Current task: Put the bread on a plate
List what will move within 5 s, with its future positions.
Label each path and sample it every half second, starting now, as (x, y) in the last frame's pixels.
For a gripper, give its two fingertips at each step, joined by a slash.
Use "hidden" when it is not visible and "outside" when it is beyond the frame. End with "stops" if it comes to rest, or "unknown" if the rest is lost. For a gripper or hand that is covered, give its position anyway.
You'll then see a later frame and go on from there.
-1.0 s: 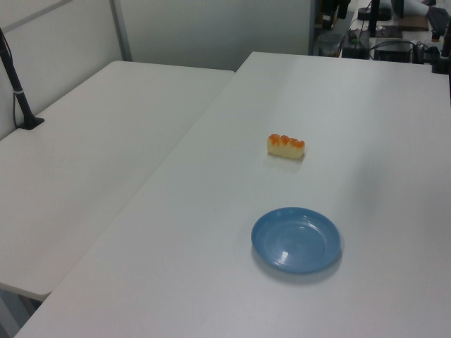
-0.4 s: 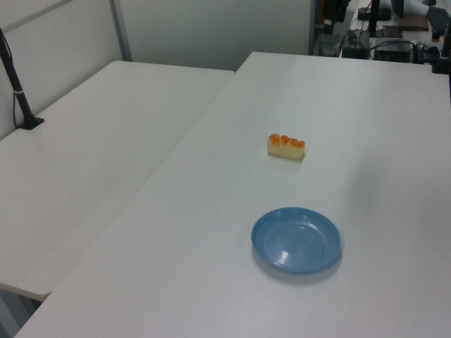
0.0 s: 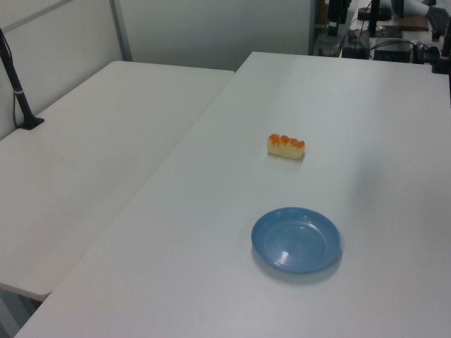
gripper: (341, 23)/(332, 36) (341, 23)/(333, 36) (341, 24)/(333, 37) (340, 29)/(332, 41) (324, 56)/(313, 68) (293, 110)/(280, 124) (290, 125)/(278, 141) (292, 133)/(280, 150) (295, 140)/(283, 155) (288, 141)/(281, 149) (289, 150)/(284, 159)

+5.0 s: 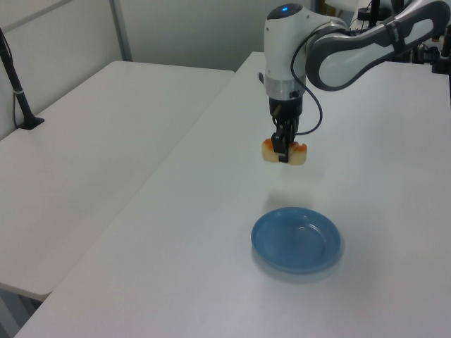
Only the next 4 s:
orange-topped bread loaf: (284, 152) (294, 190) (306, 218) (301, 227) (301, 235) stops
gripper: (289, 150)/(284, 159) (298, 188)/(293, 200) (311, 214)/(307, 228) (307, 222)/(301, 237) (307, 216)/(296, 242) (299, 181)/(284, 207) (322, 82)/(308, 102) (344, 24)/(335, 39) (352, 14)/(342, 28)

